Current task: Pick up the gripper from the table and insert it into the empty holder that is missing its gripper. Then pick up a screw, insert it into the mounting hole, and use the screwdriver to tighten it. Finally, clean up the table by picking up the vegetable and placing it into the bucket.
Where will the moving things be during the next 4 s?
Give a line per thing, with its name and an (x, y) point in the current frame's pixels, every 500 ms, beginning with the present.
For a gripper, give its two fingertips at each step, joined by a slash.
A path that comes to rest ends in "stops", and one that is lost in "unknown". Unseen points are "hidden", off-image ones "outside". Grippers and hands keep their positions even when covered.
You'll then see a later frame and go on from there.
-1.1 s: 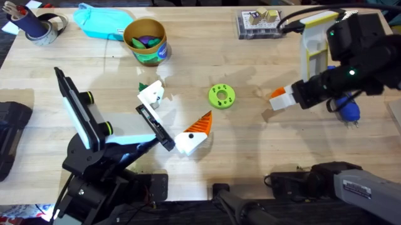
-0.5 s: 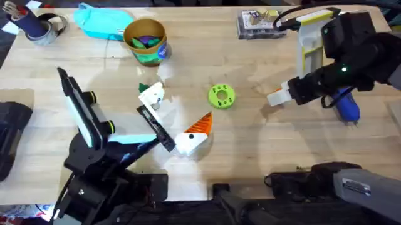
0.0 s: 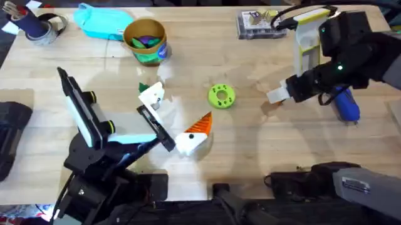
orange gripper finger: hidden hidden (253, 54) (228, 67) (188, 90) (178, 92) (174, 91) (170, 90) (170, 90)
robot's left gripper: (187, 88)/(211, 113) (187, 88)/(211, 113) (187, 88)/(211, 113) (187, 88)/(211, 113) (187, 88)/(211, 113) (186, 87)/(211, 112) (183, 86)/(209, 109) (177, 84)/(204, 103) (181, 86)/(206, 106)
robot's right gripper: (271, 98)/(289, 91) (280, 96)/(284, 94) (275, 70)/(275, 70) (227, 65)/(227, 65) (187, 90)/(187, 90) (180, 89)/(180, 89) (176, 88)/(176, 88) (169, 88)/(169, 88) (167, 87)/(167, 87)

